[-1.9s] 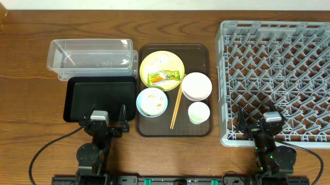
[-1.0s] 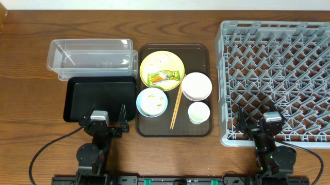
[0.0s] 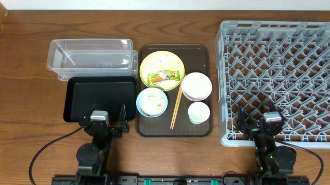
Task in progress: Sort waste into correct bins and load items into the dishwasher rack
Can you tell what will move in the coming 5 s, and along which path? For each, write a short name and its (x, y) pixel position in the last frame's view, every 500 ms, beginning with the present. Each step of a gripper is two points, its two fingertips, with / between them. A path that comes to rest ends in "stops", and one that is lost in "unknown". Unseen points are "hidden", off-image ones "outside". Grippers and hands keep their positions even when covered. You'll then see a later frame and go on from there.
crumpled white napkin: (158, 63) (158, 63) (158, 63) (158, 63) (158, 63) (158, 63) (158, 63) (159, 61) (132, 31) hidden hidden
robot's left gripper: (96, 105)/(124, 107) (99, 108)/(125, 110) (99, 97)/(126, 98) (106, 87)/(133, 89) (126, 43)/(152, 50) (149, 50)/(169, 58) (155, 63)/(166, 67) (160, 64)/(160, 64) (130, 41)/(131, 41) (105, 50)/(117, 42) (151, 54)/(166, 64)
robot's right gripper: (240, 107)/(268, 103) (240, 107)/(268, 105) (245, 103)/(273, 104) (244, 98)/(272, 100) stops

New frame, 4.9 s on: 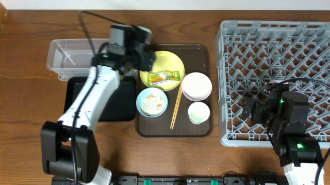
green snack wrapper: (163, 78) (163, 78) hidden hidden hidden (113, 60) stops
robot's left gripper: (142, 51)/(158, 59) (163, 69)/(174, 82) (159, 73)/(170, 85) (165, 74)/(165, 75) (131, 45)/(132, 45) (108, 51)/(121, 43) (118, 58)/(138, 50) (153, 90)/(172, 90) (166, 105)/(176, 106) (169, 106)/(173, 106) (169, 107)/(169, 107)

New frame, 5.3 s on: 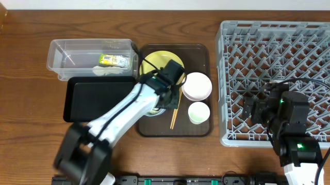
light blue bowl: (153, 101) (127, 90) (121, 89) (122, 91) (118, 91) (118, 92) (115, 88) (122, 87) (142, 95) (155, 106) (156, 106)
rice food scraps: (153, 103) (127, 92) (117, 97) (115, 106) stops
robot's left gripper: (170, 103)/(170, 103) (143, 85)/(144, 85) (131, 84)/(131, 83) (120, 84)/(120, 84) (112, 81)/(112, 81) (111, 81)/(111, 81) (109, 77)/(109, 77) (110, 77)/(110, 77) (159, 95)/(160, 95) (172, 112)/(173, 112) (172, 101)/(182, 106)

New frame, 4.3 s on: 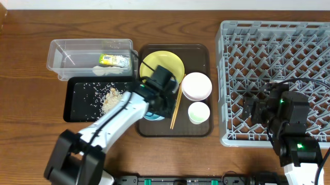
white cup: (199, 113) (199, 113) (199, 113) (197, 114) (191, 95) (190, 74) (199, 79) (207, 83) (207, 83) (209, 79) (222, 75)
robot's left gripper: (171, 110)/(171, 110) (167, 110)/(177, 114) (178, 98)/(188, 103) (188, 109)/(196, 113) (187, 106)/(188, 106) (182, 66)/(183, 66) (197, 82)/(197, 82) (202, 87)/(203, 87) (203, 88)/(203, 87) (190, 87)/(191, 86) (148, 78)/(150, 78)
robot's right gripper: (244, 98)/(272, 100) (244, 98)/(272, 100) (244, 98)/(272, 100) (244, 99)/(272, 101) (245, 93)/(273, 95) (217, 94)/(236, 86) (207, 95)/(213, 77) (202, 96)/(204, 78) (202, 93)/(204, 80) (199, 90)/(203, 80) (212, 80)/(223, 77)

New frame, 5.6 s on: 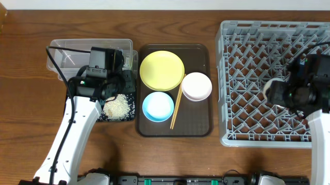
white cup: (274, 91) (272, 95) (269, 98) (268, 99) (269, 99) hidden hidden hidden hidden (269, 99) (269, 99)
pale pink bowl: (196, 86) (196, 86) (196, 86) (196, 86) (196, 86) (196, 86) (194, 85) hidden hidden hidden (255, 30)
robot's left gripper: (128, 80)/(134, 79) (128, 80)/(134, 79) (126, 81)/(136, 80) (126, 82)/(136, 80) (109, 95)/(121, 91) (106, 96)/(120, 91) (106, 95)/(120, 90) stops
robot's right gripper: (269, 93)/(285, 97) (265, 94)/(280, 99) (258, 95)/(283, 102) (258, 83)/(283, 90) (208, 68)/(226, 59) (196, 78)/(209, 70) (206, 79)/(206, 79) (213, 65)/(213, 65) (260, 18)/(260, 18) (269, 17)/(269, 17) (264, 26)/(264, 26)

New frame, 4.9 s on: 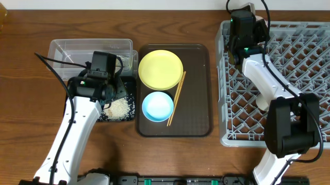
light blue bowl: (158, 106) (158, 106) (158, 106) (158, 106) (158, 106) (160, 107) (202, 61) (262, 24) (283, 27) (280, 35) (268, 43)
pale pink bowl: (257, 28) (247, 35) (235, 47) hidden (234, 50) (234, 50) hidden (234, 50) stops
robot's left gripper: (106, 94)/(121, 88) (106, 94)/(121, 88) (106, 94)/(121, 88) (100, 98)/(117, 92) (90, 101)/(107, 93) stops
robot's right gripper: (264, 25)/(264, 25) (255, 38)/(255, 38) (234, 54)/(247, 51) (197, 66)/(212, 60) (167, 99)/(178, 93) (172, 104)/(172, 104) (217, 56)/(217, 56) (292, 19)/(292, 19) (302, 27)/(302, 27) (294, 35)/(294, 35) (275, 45)/(279, 45)

